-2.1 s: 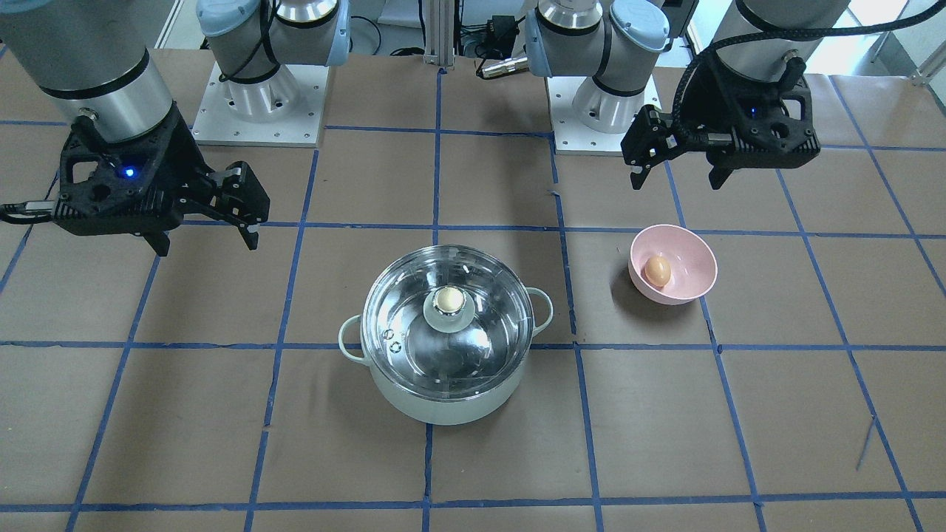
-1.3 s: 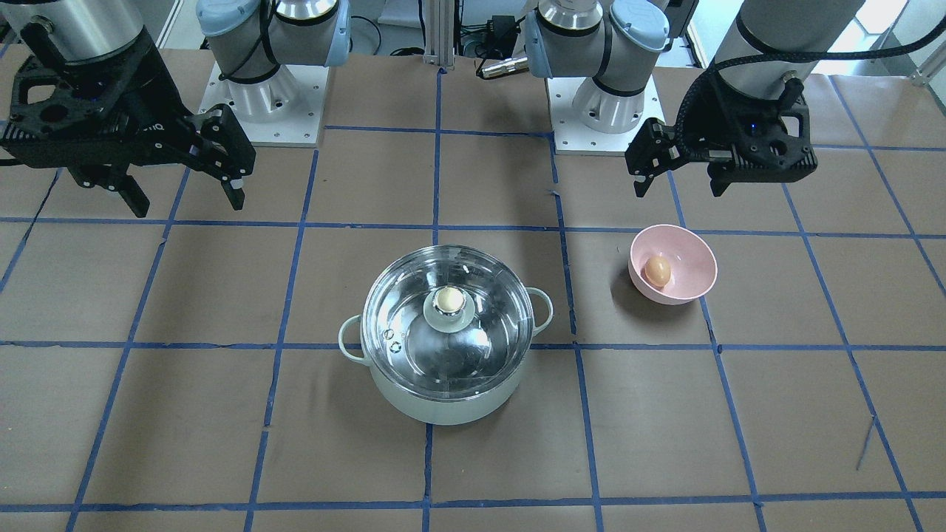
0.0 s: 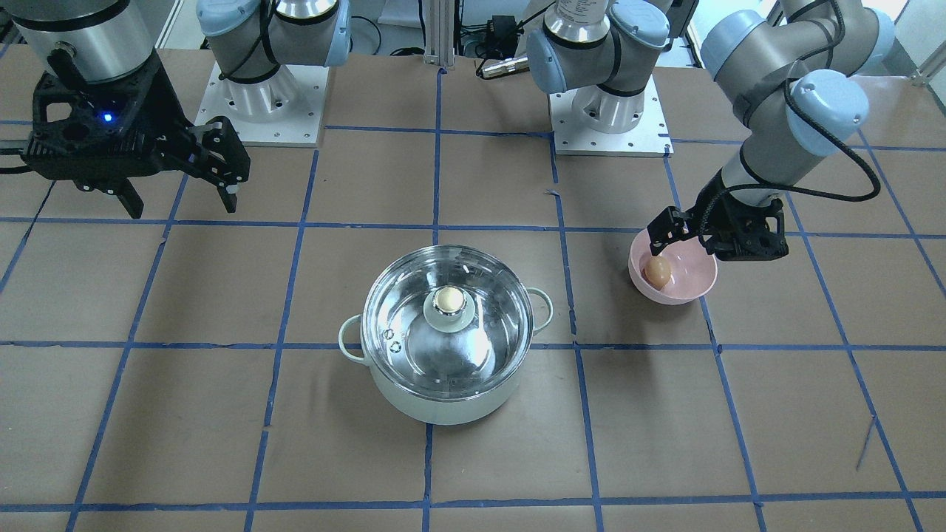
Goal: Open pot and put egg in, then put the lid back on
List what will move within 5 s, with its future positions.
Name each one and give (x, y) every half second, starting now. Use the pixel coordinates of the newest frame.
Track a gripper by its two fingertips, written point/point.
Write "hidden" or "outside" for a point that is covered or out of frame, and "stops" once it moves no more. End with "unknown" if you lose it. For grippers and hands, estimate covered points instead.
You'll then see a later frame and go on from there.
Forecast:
robot's left gripper: (704, 249)/(654, 250) (692, 252)/(645, 254) (695, 250)/(648, 255) (691, 251)/(646, 258) (689, 258)/(644, 265) (689, 261)/(645, 269) (688, 268)/(645, 277) (682, 270)/(647, 277) stops
robot's right gripper: (231, 209)/(144, 214) (233, 211)/(147, 216) (245, 214)/(162, 222) (246, 216)/(162, 224) (249, 212)/(165, 219) (251, 215)/(169, 220) (279, 226)/(197, 235) (386, 252)/(308, 264) (443, 268)/(368, 277) (456, 278)/(386, 287) (466, 291)/(398, 300)

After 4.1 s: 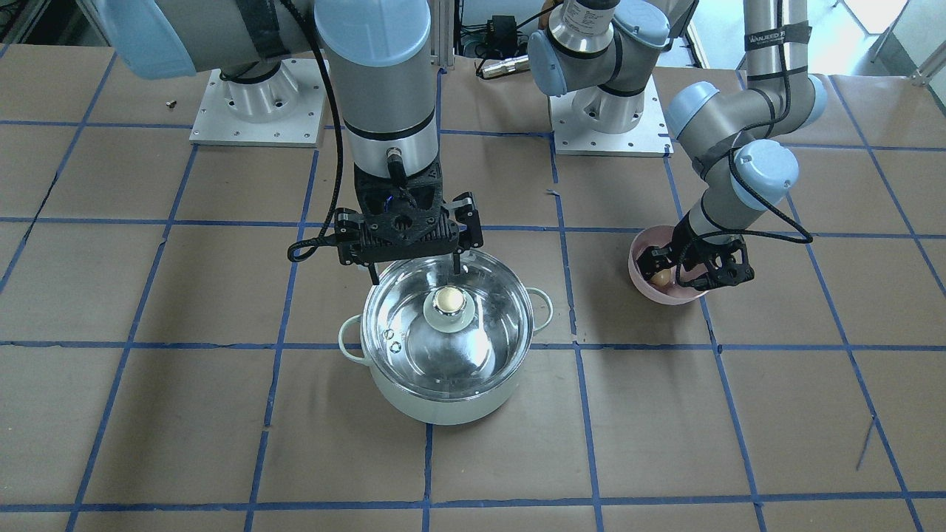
glass pot lid: (448, 321) (448, 321) (448, 321) (448, 321) (448, 321) (448, 321) (448, 321) (448, 321) (441, 319) (415, 312) (390, 305)
brown egg: (662, 276) (663, 276) (663, 276) (664, 276) (667, 277) (669, 278) (673, 273) (676, 268) (674, 263) (658, 259) (642, 254)
robot's left gripper: (682, 268)/(645, 276) (680, 267)/(643, 275) (676, 267)/(641, 275) (670, 269)/(644, 274) (669, 271)/(648, 275) (672, 272)/(650, 277) (683, 271)/(660, 276) (690, 266)/(665, 271) (678, 258)/(652, 264) (668, 254)/(642, 259) (652, 251)/(624, 254)
robot's right gripper: (451, 271)/(378, 280) (457, 279)/(388, 288) (470, 294)/(401, 303) (474, 299)/(409, 314) (472, 300)/(414, 318) (473, 302)/(423, 318) (470, 305)/(433, 318) (473, 305)/(436, 318) (471, 303)/(435, 317) (468, 304)/(437, 316) (440, 288)/(405, 299)

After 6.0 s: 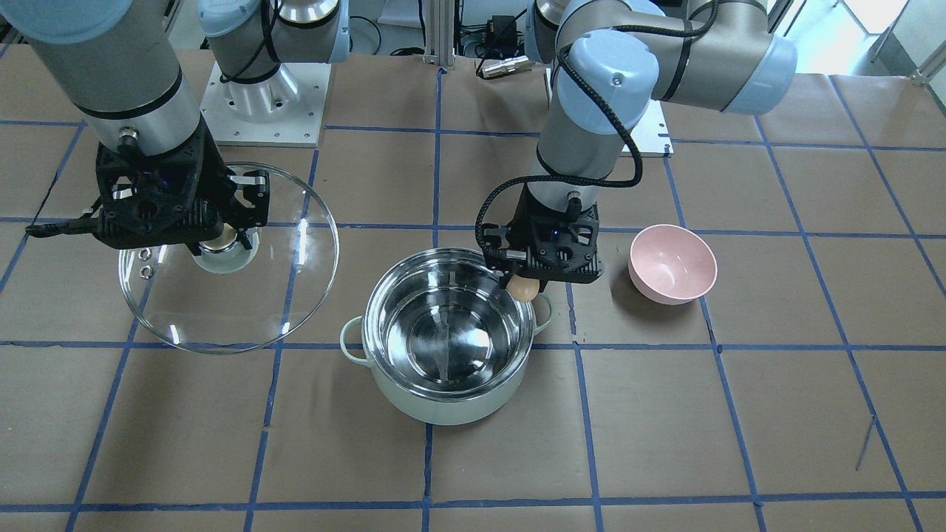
glass pot lid: (228, 257) (220, 256) (215, 256) (219, 256) (222, 261) (226, 271) (289, 285) (363, 300) (436, 315) stops
brown egg: (522, 287) (499, 303) (484, 319) (487, 334) (491, 339) stops
robot's left gripper: (539, 286)/(507, 284) (505, 311)/(474, 308) (500, 316)/(470, 313) (504, 314)/(465, 311) (537, 295)/(477, 291) (615, 238)/(547, 237) (702, 168)/(628, 168) (719, 189)/(646, 189) (717, 213)/(644, 213) stops
robot's right gripper: (248, 244)/(203, 249) (231, 244)/(186, 249) (233, 242)/(188, 248) (235, 241)/(190, 247) (238, 245)/(193, 251) (241, 256)/(196, 262) (327, 268)/(285, 274) (423, 286)/(386, 289) (455, 299)/(420, 302) stops

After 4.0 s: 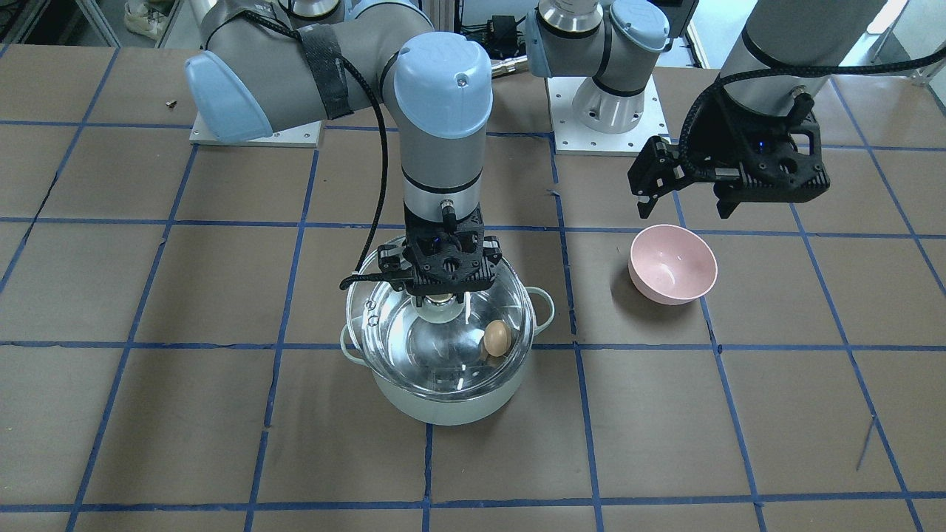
robot's right gripper: (455, 299)/(420, 302) (460, 303)/(425, 306) (461, 301)/(426, 304) (467, 298)/(432, 302) (468, 302)/(434, 306) (471, 310)/(437, 314) (471, 310)/(437, 314) (471, 310)/(436, 314) (475, 309)/(432, 314) (477, 309)/(424, 315) (426, 301)/(349, 303)

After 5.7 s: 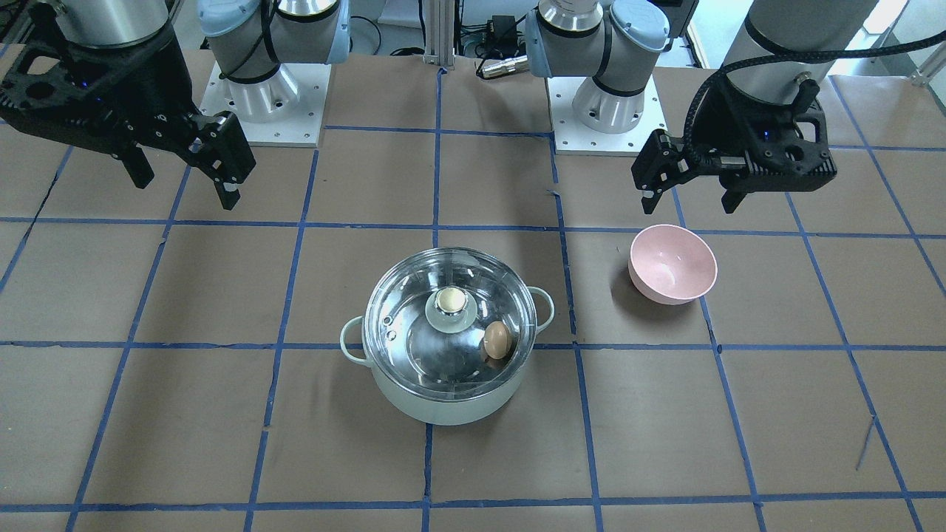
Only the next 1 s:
robot's right gripper: (229, 207)/(149, 186) (251, 202)/(176, 185) (276, 208)/(197, 199)

